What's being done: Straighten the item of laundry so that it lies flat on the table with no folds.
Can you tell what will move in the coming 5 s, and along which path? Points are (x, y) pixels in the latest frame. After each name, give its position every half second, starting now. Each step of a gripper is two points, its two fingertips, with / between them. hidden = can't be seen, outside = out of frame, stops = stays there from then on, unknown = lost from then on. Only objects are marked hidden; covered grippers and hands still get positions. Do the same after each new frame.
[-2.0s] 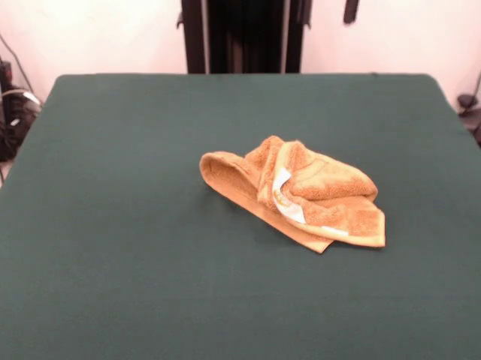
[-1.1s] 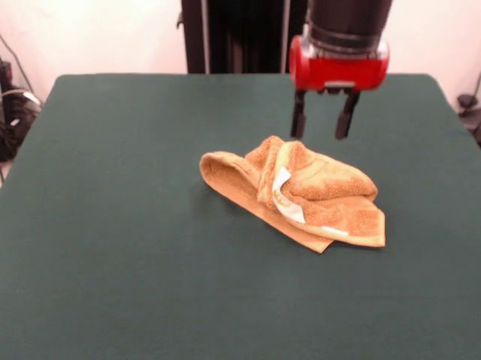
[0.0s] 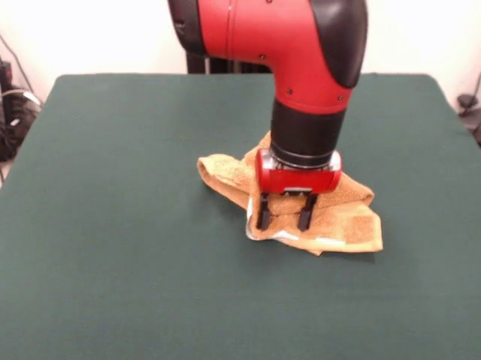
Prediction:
orange towel: (293, 195) (292, 197) (288, 197) (288, 197) (294, 178) (312, 125) (351, 89) (334, 90) (290, 117) (239, 155) (219, 172)
gripper: (300, 225)/(271, 224) (295, 231)/(266, 230) (279, 234)/(278, 234) (278, 234)/(278, 233) (284, 186)/(283, 186) (319, 54)/(319, 54) outside outside (309, 4)/(309, 4) (326, 16)/(286, 12) (325, 50)/(285, 48)

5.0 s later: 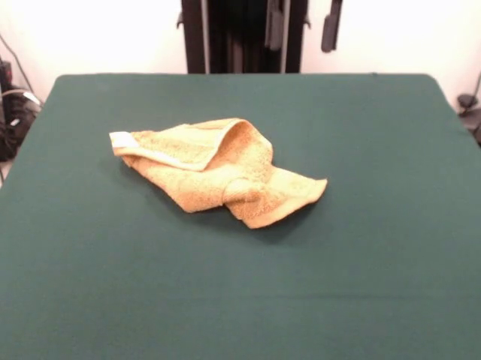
gripper: (325, 50)/(285, 48) (326, 100)/(289, 99) (329, 139)/(293, 139) (328, 167)/(293, 167) (343, 191)/(309, 192) (343, 210)/(310, 211) (331, 218)/(300, 219) (329, 219)/(299, 220) (329, 221)/(299, 221) (332, 200)/(301, 200) (338, 174)/(305, 175)

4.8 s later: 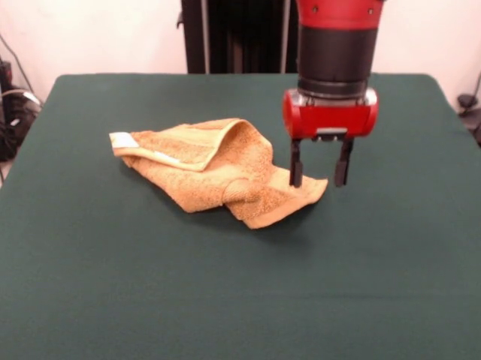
orange towel: (219, 172) (219, 172) (219, 172) (219, 172) (219, 172) (219, 172) (219, 173) (221, 172) (245, 161) (256, 170) (256, 170)
gripper: (336, 184)/(304, 184) (339, 170)/(305, 170) (336, 171)/(302, 171) (332, 183)/(302, 183) (333, 189)/(305, 190) (329, 192)/(303, 192) (313, 191)/(313, 191) (312, 190)/(312, 190) (339, 125)/(339, 125) (400, 46)/(400, 46) (427, 6)/(427, 6)

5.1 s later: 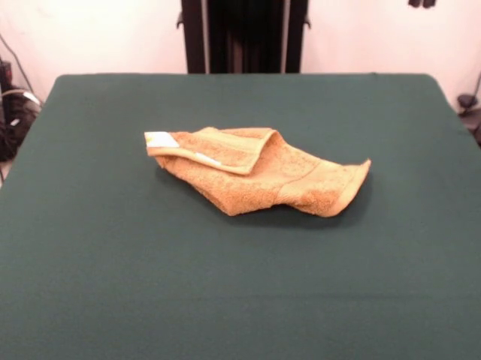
gripper: (425, 4)/(425, 4) (377, 29)/(377, 29) (324, 60)/(324, 60) (297, 88)/(297, 88) (280, 122)/(280, 122) (271, 140)/(271, 140) (252, 159)/(252, 159) (253, 169)/(221, 164) (258, 173)/(226, 170) (271, 174)/(239, 170) (273, 175)/(243, 172)

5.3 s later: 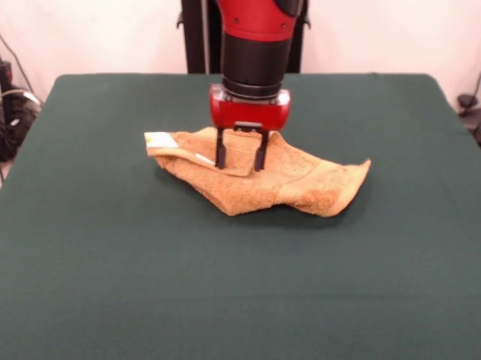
orange towel: (256, 170) (240, 166) (242, 168) (244, 171) (245, 165) (247, 151) (248, 143) (243, 174) stops
gripper: (261, 168)/(233, 165) (230, 160)/(203, 157) (227, 163)/(207, 162) (219, 164)/(219, 164) (223, 151)/(223, 151) (227, 89)/(227, 89) (223, 47)/(223, 47) (248, 46)/(218, 44) (265, 44)/(235, 42) (285, 61)/(257, 59) (274, 105)/(247, 103)

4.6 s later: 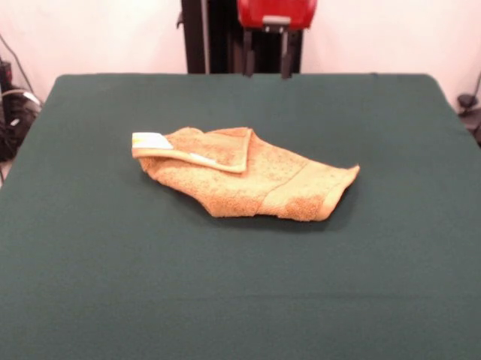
orange towel: (243, 174) (243, 174) (243, 174) (242, 177) (241, 178) (241, 180) (241, 181) (241, 178) (238, 172) (230, 158) (233, 168)
gripper: (285, 69)/(257, 67) (268, 116)/(242, 114) (253, 141)/(226, 139) (244, 166)/(218, 164) (242, 177)/(215, 175) (227, 178)/(217, 177) (220, 179)/(220, 179) (220, 178)/(220, 178) (207, 133)/(207, 133) (187, 89)/(187, 89) (205, 62)/(205, 62)

